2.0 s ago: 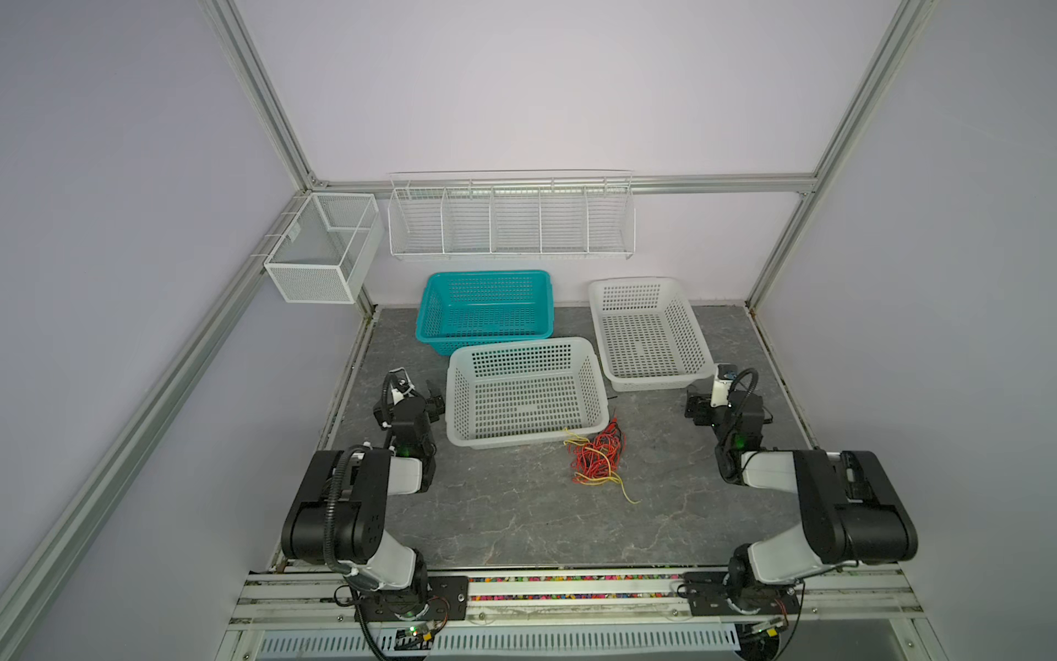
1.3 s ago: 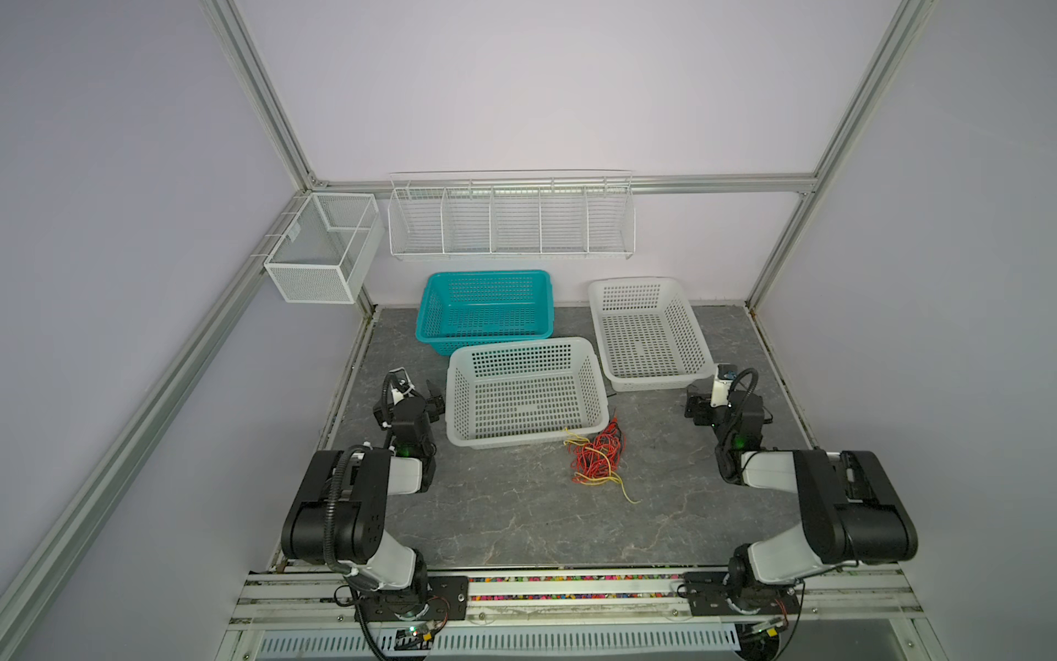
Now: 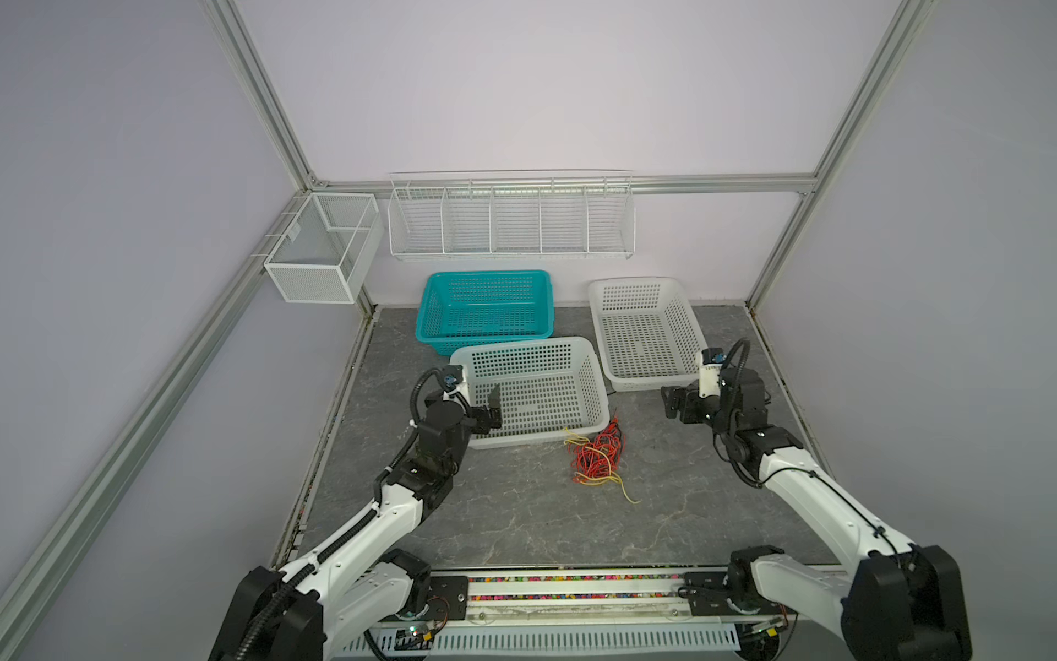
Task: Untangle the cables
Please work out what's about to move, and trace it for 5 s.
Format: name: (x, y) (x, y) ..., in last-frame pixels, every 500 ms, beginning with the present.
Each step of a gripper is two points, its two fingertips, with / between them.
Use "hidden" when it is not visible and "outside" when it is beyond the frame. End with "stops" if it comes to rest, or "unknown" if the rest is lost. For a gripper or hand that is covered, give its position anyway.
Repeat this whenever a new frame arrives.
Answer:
yellow cable: (598, 464) (598, 464) (598, 464) (599, 461) (603, 452) (602, 431) (599, 402) (620, 360) (636, 348) stops
robot's left gripper: (452, 387)/(496, 388) (527, 419)/(566, 438) (531, 425)/(570, 443) (528, 425)/(567, 441) (528, 425)/(568, 442) (535, 415)/(574, 438) (532, 412)/(572, 434) (528, 411)/(569, 430) (529, 406)/(570, 425) stops
robot's right gripper: (662, 390)/(699, 389) (618, 436)/(643, 428) (605, 460)/(621, 452) (602, 455)/(603, 454) (609, 426)/(610, 425) (607, 416)/(608, 416) (608, 379)/(609, 378) (637, 331)/(639, 331) (642, 333)/(646, 333) (639, 344)/(649, 345) (596, 402)/(612, 394)

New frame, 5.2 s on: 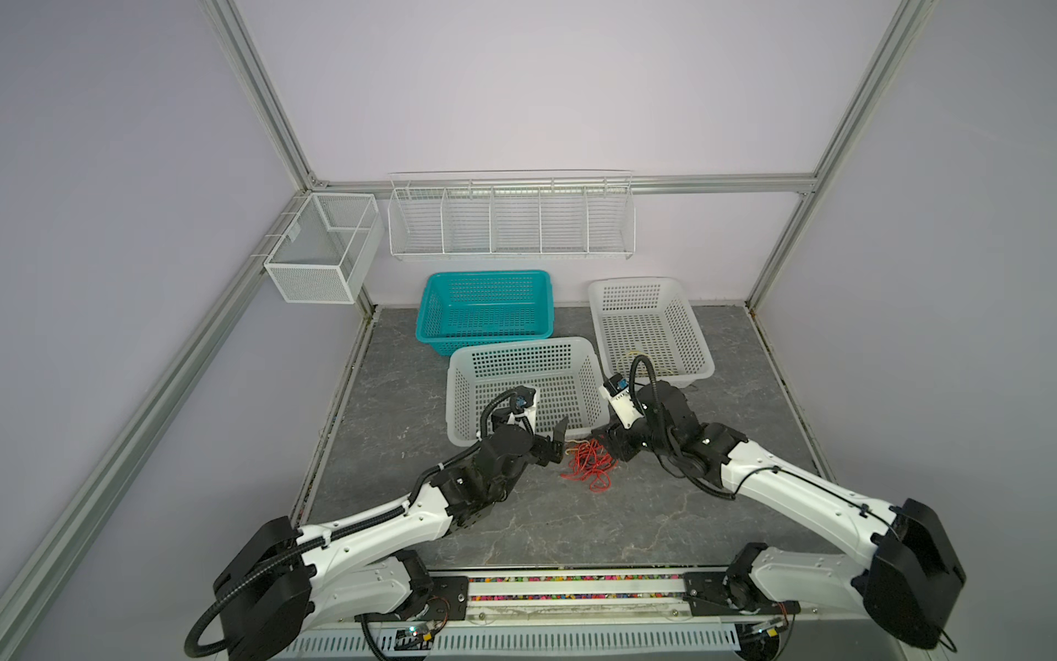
yellow cable: (583, 445) hidden hidden hidden (582, 443) (588, 430) (590, 423) (589, 420) (588, 402) stops
black cable: hidden hidden hidden hidden (610, 456) (612, 458) (611, 457) (611, 456) (613, 456) (624, 449) (634, 442)
robot's left gripper: (523, 407)/(565, 420) (489, 414)/(534, 418) (480, 416)/(525, 416) (486, 415)/(530, 417) (523, 408)/(565, 424) (537, 402)/(577, 422) (550, 402)/(586, 430) (575, 411)/(592, 424) (590, 418)/(592, 418) (592, 413)/(594, 413) (597, 410)/(599, 411)
robot's right gripper: (593, 433)/(611, 419) (564, 455)/(583, 432) (552, 437)/(565, 422) (560, 425)/(561, 423) (575, 392)/(577, 391) (585, 380)/(587, 379) (592, 375)/(593, 374) (590, 380)/(592, 379) (597, 382)/(608, 376) (622, 433)/(645, 421) (589, 462)/(621, 439)

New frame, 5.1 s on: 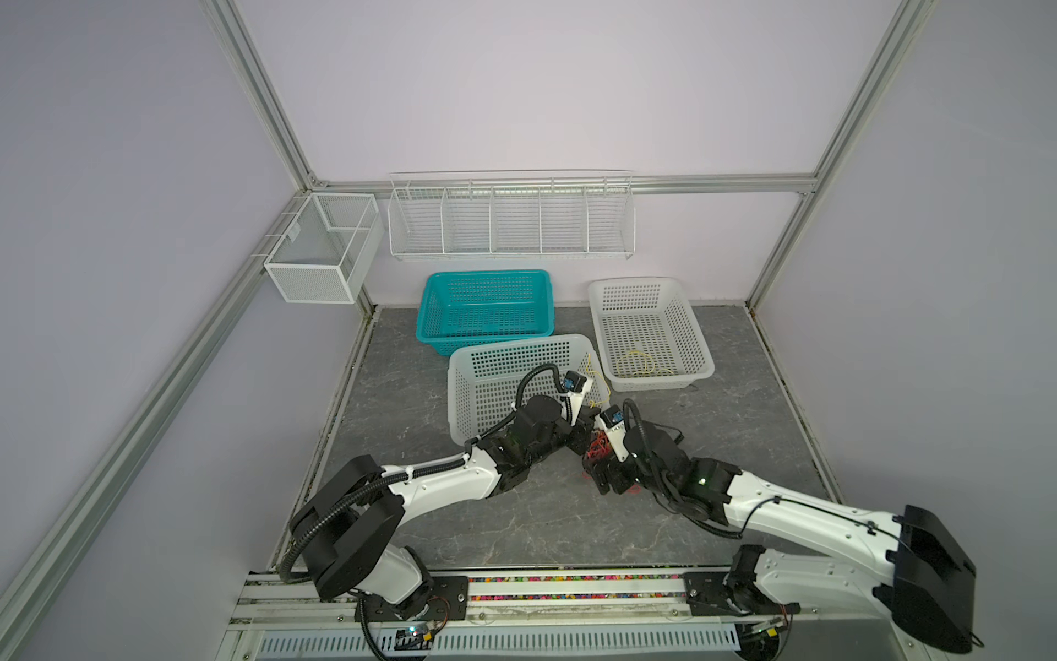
white plastic basket: (527, 388) (526, 388) (521, 389) (513, 394) (509, 397) (509, 398) (496, 394) (489, 391) stops
red cable: (606, 458) (619, 457) (630, 451) (637, 444) (640, 439) (641, 436) (632, 439) (632, 441) (637, 437) (635, 424) (636, 426)
yellow cable: (595, 402) (601, 397) (605, 394) (604, 392) (597, 380) (586, 362) (582, 360) (588, 358) (593, 356) (569, 346) (566, 341)
black cable: (636, 441) (640, 442) (645, 440) (647, 434) (643, 427) (636, 421) (635, 427) (633, 431) (634, 426) (639, 411) (640, 415)
robot's left gripper: (597, 410)/(599, 411) (598, 407)/(600, 408) (599, 402)/(600, 402) (597, 394)/(599, 394) (585, 378)/(586, 378) (570, 355)/(571, 356) (567, 346)/(568, 347) (586, 345)/(587, 346) (591, 343)/(592, 344) (543, 330)/(544, 330) (552, 332)/(553, 332)
robot's right gripper: (585, 462)/(617, 439) (599, 451)/(626, 442) (635, 453)/(638, 453) (662, 456)/(665, 456) (671, 456)/(674, 457) (668, 449)/(672, 450) (657, 445)/(661, 445) (645, 449)/(648, 448) (672, 449)/(675, 449) (666, 436)/(669, 437) (668, 440)/(671, 440)

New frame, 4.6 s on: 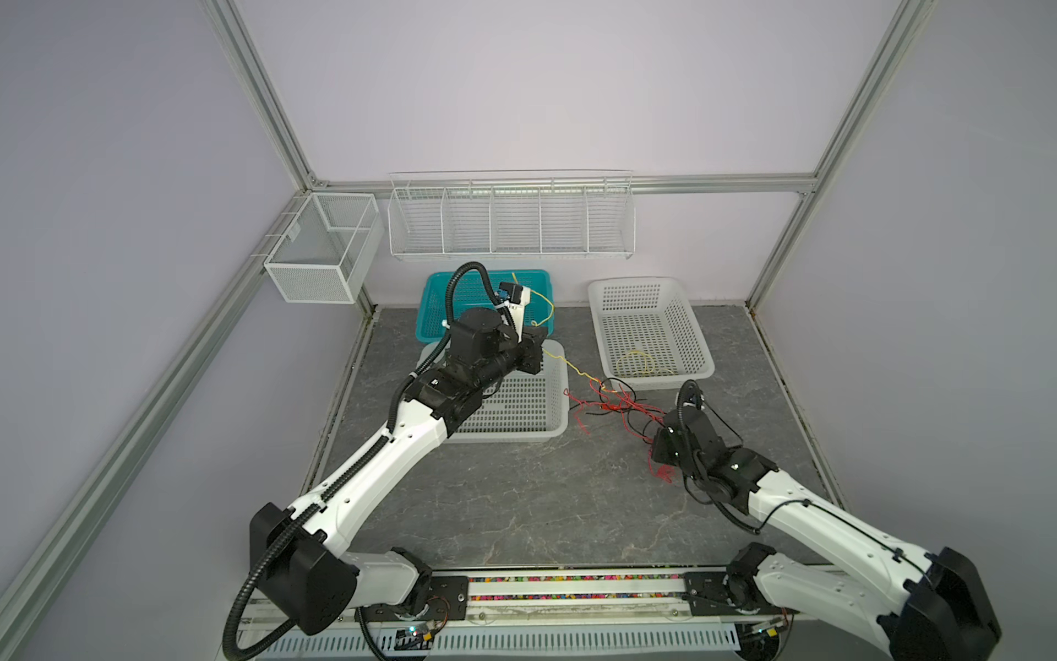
red cable: (633, 421) (637, 427) (642, 430) (634, 428) (636, 433) (641, 438) (646, 443) (651, 447) (649, 445) (646, 441) (653, 455)
yellow cable: (560, 342) (568, 341) (570, 347) (517, 343) (514, 345) (529, 344) (544, 342) (559, 341) (548, 341) (536, 342) (546, 351)
black cable: (641, 408) (640, 416) (640, 418) (621, 418) (617, 418) (620, 421) (623, 424) (625, 427) (627, 422) (628, 418) (641, 432)
robot's left gripper: (542, 329)/(543, 329) (559, 332)/(561, 332) (558, 336)/(559, 336) (498, 334)/(500, 334) (490, 334)/(491, 334) (530, 331)/(532, 332) (556, 334)/(557, 334) (556, 335)/(558, 335) (535, 341)/(537, 342) (515, 339)/(516, 339) (530, 344)/(532, 345)
robot's right gripper: (663, 435)/(666, 436) (668, 441)/(671, 441) (678, 444)/(681, 444) (671, 431)/(674, 431) (676, 438)/(680, 438) (649, 438)/(671, 434) (615, 408)/(638, 400) (607, 395)/(609, 394) (614, 390)/(616, 389) (613, 381)/(614, 381) (615, 398)/(616, 398)

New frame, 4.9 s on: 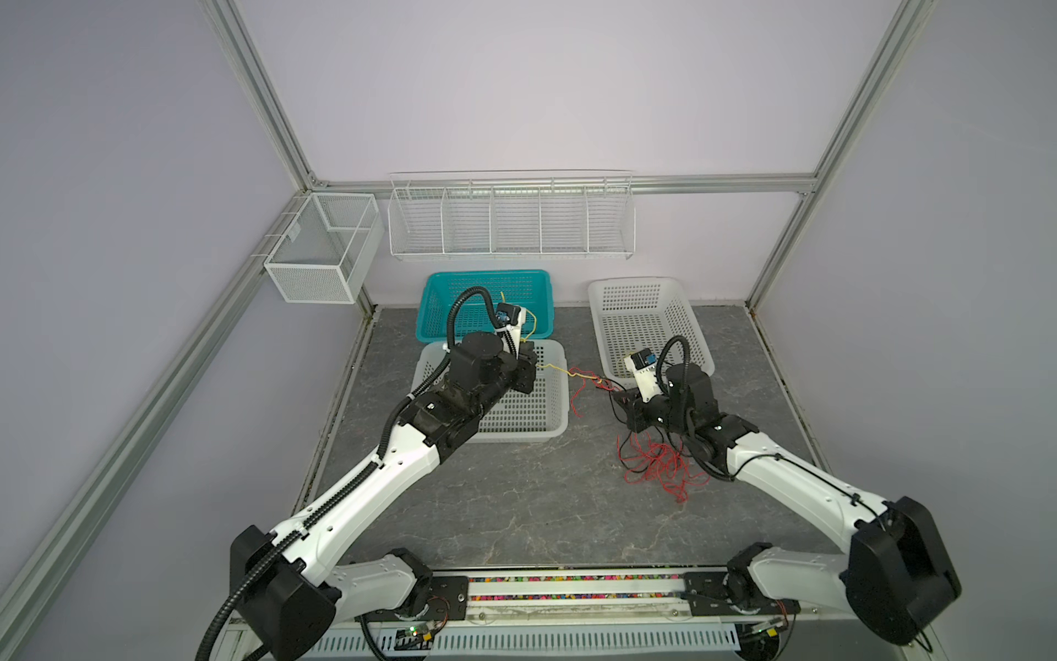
red cable: (652, 453) (657, 466) (657, 464) (661, 473) (664, 482) (656, 479) (643, 468) (635, 461) stops
yellow cable: (545, 350) (553, 357) (555, 355) (558, 347) (562, 339) (568, 329) (581, 316) (589, 308) stops
robot's left gripper: (529, 344)/(531, 345) (535, 347)/(537, 347) (540, 348)/(542, 348) (552, 353)/(553, 354) (558, 351)/(559, 351) (530, 341)/(564, 351) (537, 358)/(565, 370) (575, 359)/(589, 365) (591, 362)/(599, 365) (577, 355)/(599, 365) (588, 366)/(602, 373)
robot's right gripper: (615, 396)/(616, 395) (609, 403)/(619, 398) (601, 394)/(622, 383) (594, 386)/(613, 375) (580, 380)/(585, 376) (585, 354)/(586, 353) stops

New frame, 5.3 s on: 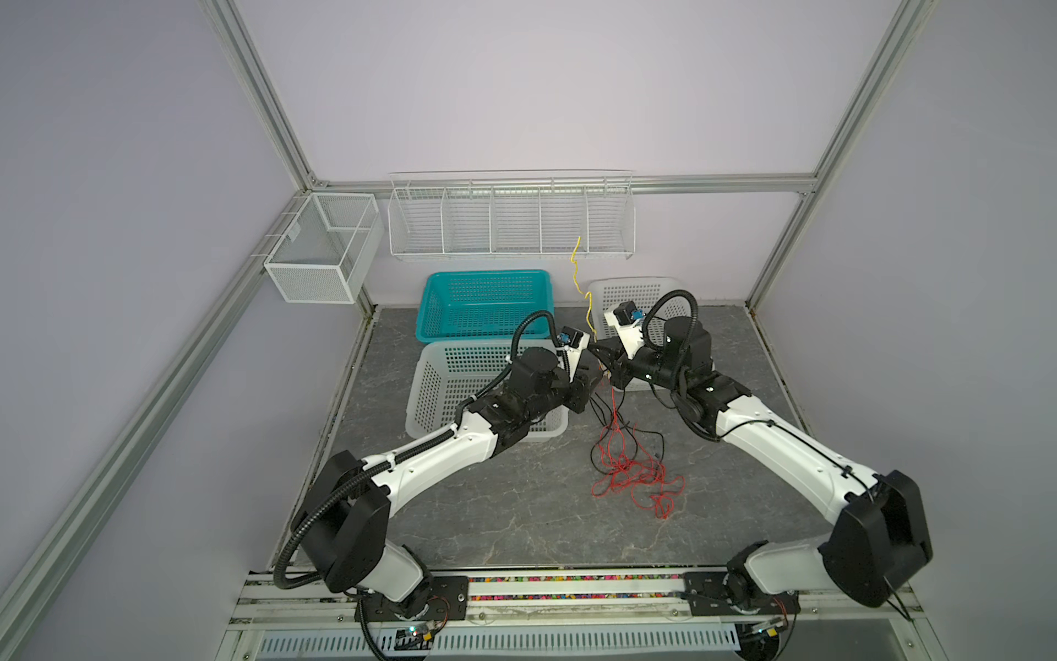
yellow cable: (586, 307) (590, 308) (596, 309) (616, 322) (626, 327) (645, 324) (662, 325) (652, 317) (646, 309) stops
robot's left gripper: (589, 369)/(602, 375) (596, 370)/(601, 373) (592, 370)/(594, 370) (591, 371)/(592, 371) (593, 373)/(594, 373) (576, 362)/(577, 362) (573, 362)/(575, 362) (604, 377)/(606, 378) (607, 380)/(614, 385) (593, 375)/(611, 387) (600, 371)/(607, 376)
robot's right gripper: (587, 346)/(588, 345) (584, 349)/(585, 348) (589, 353)/(590, 352) (615, 371)/(616, 370) (625, 375)/(626, 374) (654, 364)/(656, 363) (652, 371)/(654, 370) (638, 365)/(640, 364) (633, 359)/(634, 358) stops

